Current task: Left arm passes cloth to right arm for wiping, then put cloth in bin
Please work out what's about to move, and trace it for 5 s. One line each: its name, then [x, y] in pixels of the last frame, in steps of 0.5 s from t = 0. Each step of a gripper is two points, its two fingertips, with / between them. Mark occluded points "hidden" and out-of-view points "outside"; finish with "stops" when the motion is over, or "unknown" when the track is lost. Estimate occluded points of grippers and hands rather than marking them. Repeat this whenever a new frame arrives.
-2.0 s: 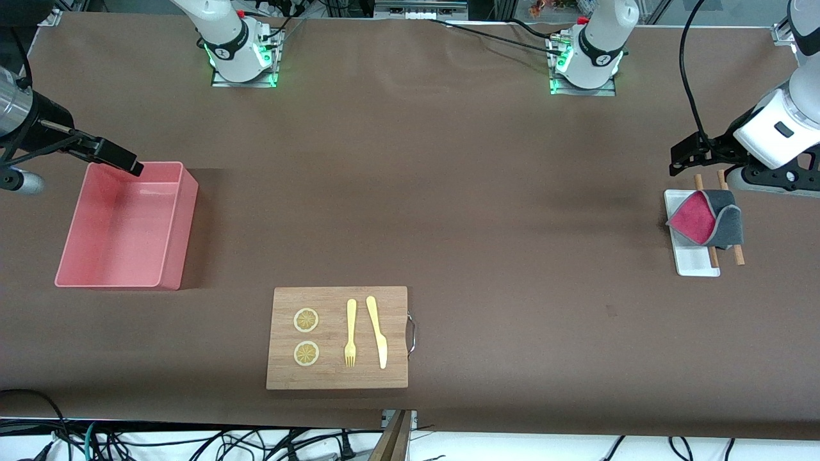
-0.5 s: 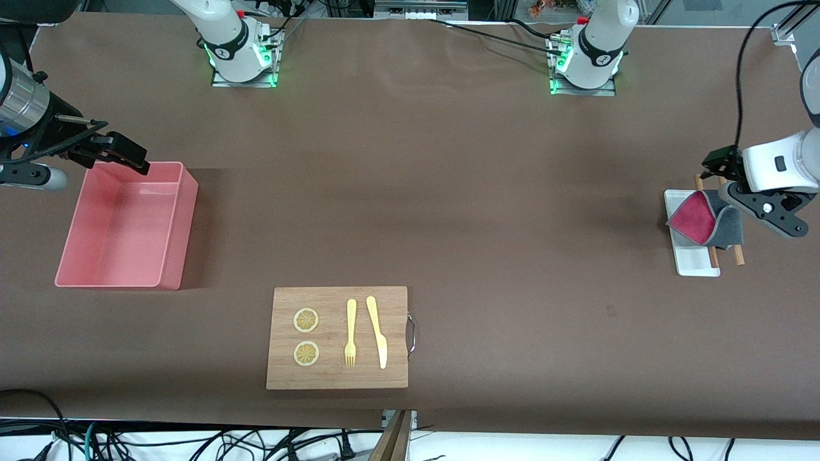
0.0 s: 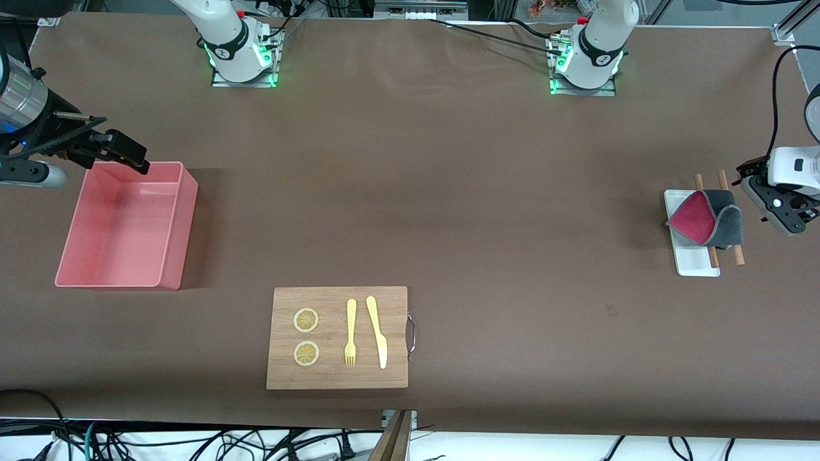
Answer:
grey and pink cloth: [706, 219] [706, 219] [706, 219] [647, 219] [579, 218] [511, 214] [447, 200] [382, 185] [352, 180] [355, 184] [359, 187]
robot's left gripper: [740, 184]/[769, 216] [716, 190]/[741, 217] [724, 200]/[733, 210] [732, 207]/[732, 207] [672, 192]/[673, 192] [537, 178]/[537, 178] [416, 171]/[417, 171] [333, 144]/[334, 144] [325, 138]/[326, 138] stops
robot's right gripper: [94, 165]/[145, 169] [89, 120]/[143, 119] [113, 107]/[170, 93] [142, 151]/[187, 116] [195, 179]/[215, 131] [238, 211]/[237, 161] [284, 227]/[278, 178] [331, 235]/[326, 188] [331, 223]/[324, 178] [325, 215]/[318, 170] [352, 220]/[348, 179]

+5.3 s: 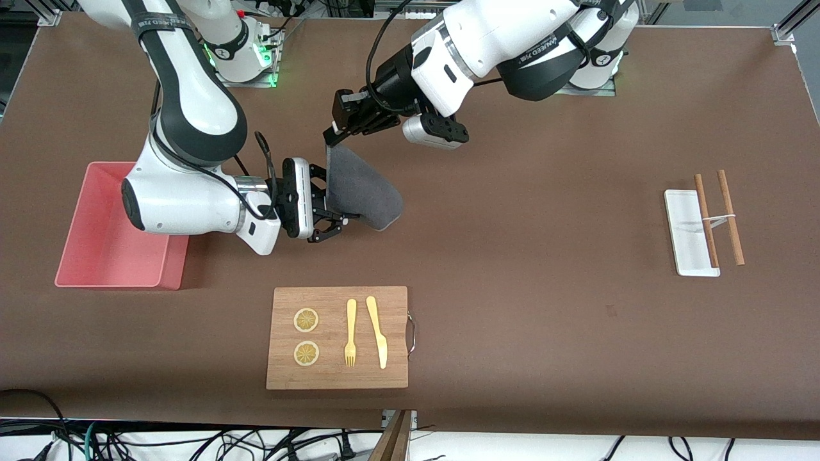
grey and pink cloth: [361, 190] [354, 191] [307, 184] [248, 171] [232, 215] [231, 237] [242, 239] [250, 240] [272, 240] [310, 238] [348, 234]
robot's left gripper: [326, 140]/[327, 140] [326, 143]/[331, 143] [368, 166]/[404, 166] [430, 181]/[476, 185] [490, 198]/[537, 212] [562, 184]/[610, 198] [610, 173]/[664, 181] [643, 165]/[692, 166] [648, 151]/[697, 151] [645, 145]/[695, 146] [642, 144]/[692, 145]
robot's right gripper: [357, 216]/[355, 191] [354, 207]/[354, 206] [321, 209]/[321, 207] [245, 196]/[246, 194] [225, 201]/[226, 200] [237, 207]/[238, 206] [241, 217]/[242, 217] [244, 227]/[245, 227] [265, 230]/[267, 230] [310, 222]/[311, 222] [358, 212]/[359, 212]

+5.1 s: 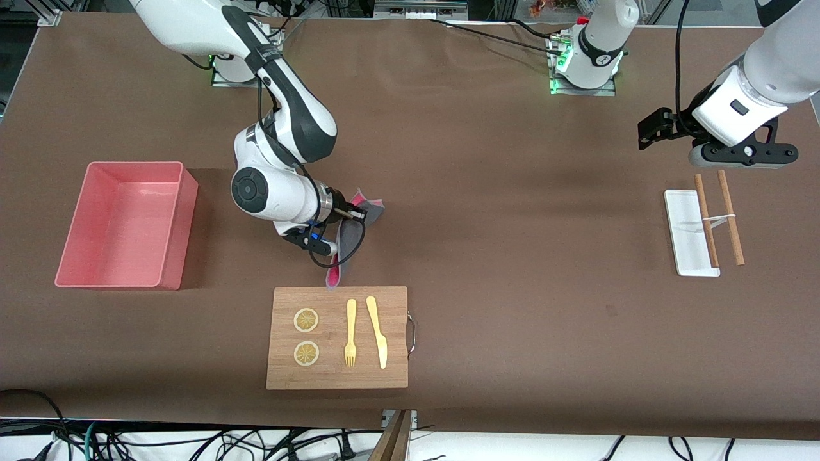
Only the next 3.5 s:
grey and pink cloth: [352, 233] [305, 239] [258, 244] [206, 243] [135, 220] [127, 218] [144, 225] [159, 230]
robot's right gripper: [358, 212]/[359, 213] [329, 226]/[331, 227] [258, 232]/[259, 232] [207, 228]/[208, 228] [134, 195]/[136, 195] [90, 183]/[106, 182] [59, 178]/[105, 175] [42, 144]/[96, 140]

